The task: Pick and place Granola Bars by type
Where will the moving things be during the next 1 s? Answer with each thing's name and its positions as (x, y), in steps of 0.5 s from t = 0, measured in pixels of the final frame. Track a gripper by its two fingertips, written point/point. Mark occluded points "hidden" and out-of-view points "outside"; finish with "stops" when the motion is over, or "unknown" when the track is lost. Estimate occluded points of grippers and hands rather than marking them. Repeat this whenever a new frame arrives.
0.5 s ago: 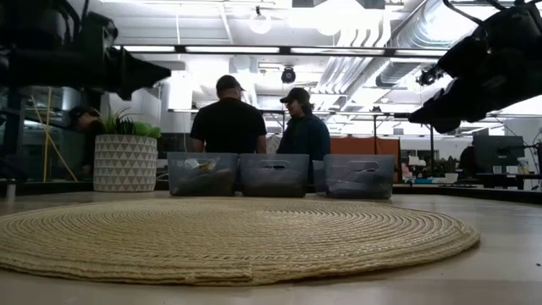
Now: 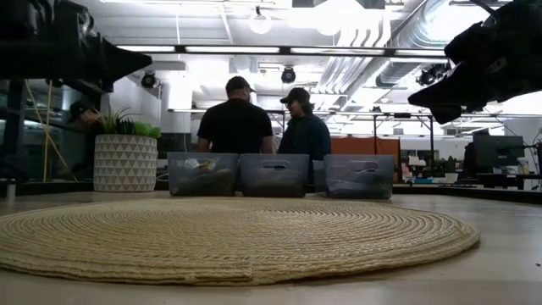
robot's left gripper: (155, 62)/(155, 62) (142, 71)/(142, 71) (146, 86)/(146, 86)

